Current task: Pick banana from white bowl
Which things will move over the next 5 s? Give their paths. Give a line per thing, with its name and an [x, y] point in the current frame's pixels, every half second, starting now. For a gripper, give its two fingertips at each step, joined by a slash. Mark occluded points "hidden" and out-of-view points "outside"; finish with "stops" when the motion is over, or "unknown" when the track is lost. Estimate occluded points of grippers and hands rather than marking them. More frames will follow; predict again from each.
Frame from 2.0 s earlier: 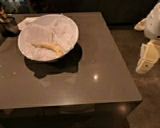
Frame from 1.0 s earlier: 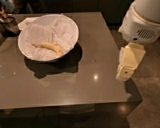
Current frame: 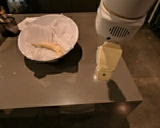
robot gripper: [102, 79]/[102, 30] [77, 67]/[79, 21] [61, 60]/[64, 17] [51, 54]/[56, 14] [44, 47]/[51, 10] [41, 45]/[51, 10] [37, 45]/[50, 11] [37, 45]/[52, 17] [37, 46]/[53, 24] [41, 47]/[55, 30] [44, 49]/[57, 34]

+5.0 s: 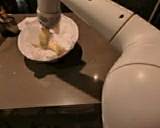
robot gripper: [44, 49]/[57, 34] [45, 50]/[58, 36] [47, 51]/[58, 38] [47, 52]/[58, 40] [48, 53]/[58, 42] [49, 53]/[58, 43] [50, 53]/[59, 45] [52, 53]/[59, 46] [53, 52]/[59, 47] [54, 51]/[59, 47] [53, 50]/[58, 47]

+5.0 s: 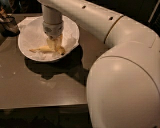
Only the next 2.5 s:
yellow banana: [50, 49] [43, 48] [36, 48] [36, 52] [35, 56] [34, 59]
robot gripper: [53, 50]/[58, 47] [47, 50]/[52, 45] [41, 49]/[45, 43] [40, 53]/[45, 47] [40, 57]/[44, 50] [40, 60]/[44, 52]

